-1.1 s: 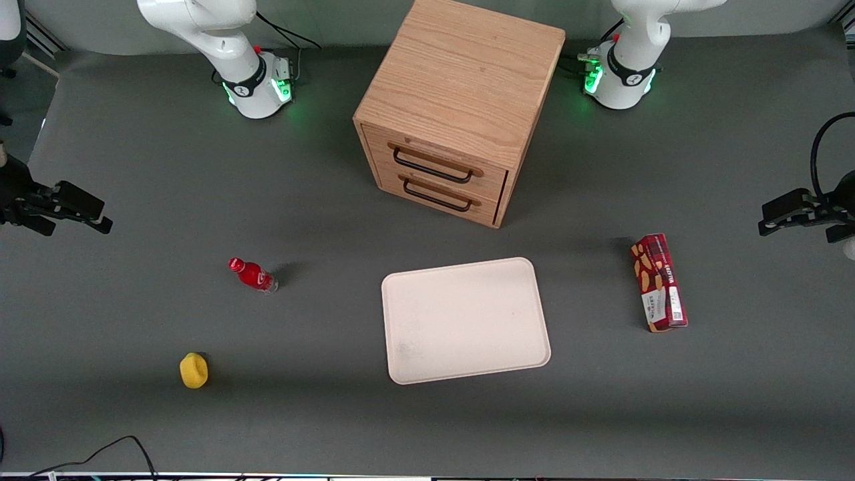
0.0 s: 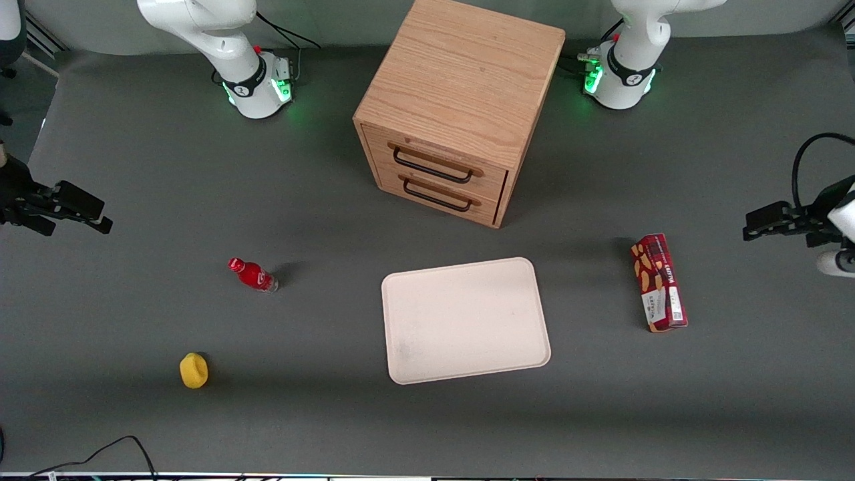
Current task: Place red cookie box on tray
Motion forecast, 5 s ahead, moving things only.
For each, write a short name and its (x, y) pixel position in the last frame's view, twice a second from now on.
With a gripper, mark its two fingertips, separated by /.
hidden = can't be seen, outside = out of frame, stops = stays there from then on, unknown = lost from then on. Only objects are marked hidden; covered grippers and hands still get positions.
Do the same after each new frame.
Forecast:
red cookie box: (659, 282) (659, 282) (658, 283) (649, 281) (605, 283) (530, 291) (520, 301) (525, 310) stops
gripper: (748, 235)/(806, 241) (690, 272)/(736, 276) (644, 295)/(681, 294) (642, 307)/(656, 307) (616, 302)/(625, 301) (525, 312)/(533, 311) (519, 329)/(527, 328) (522, 332)/(536, 330) (540, 332)/(580, 324) (667, 277)/(718, 275) (759, 210)/(821, 207)

